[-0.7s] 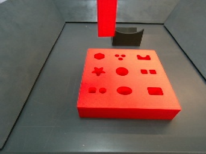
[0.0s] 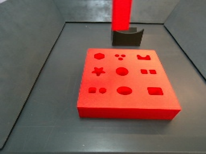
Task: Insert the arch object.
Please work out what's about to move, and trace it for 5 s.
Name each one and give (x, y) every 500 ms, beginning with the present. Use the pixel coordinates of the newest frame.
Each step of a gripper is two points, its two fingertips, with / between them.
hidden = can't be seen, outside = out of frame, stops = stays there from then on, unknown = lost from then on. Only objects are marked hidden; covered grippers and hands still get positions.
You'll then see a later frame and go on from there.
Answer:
red arch peg: (121, 14) (133, 17) (143, 21) (150, 22) (156, 23) (154, 27) (152, 31) (151, 33) (153, 33) (152, 37) (151, 44)
robot gripper: outside outside outside outside (151, 9)/(171, 8) (148, 13)/(168, 13) (146, 17)/(165, 18) (145, 20)/(164, 20) (147, 20)/(165, 20) (145, 25)/(163, 25) (145, 35)/(162, 35)

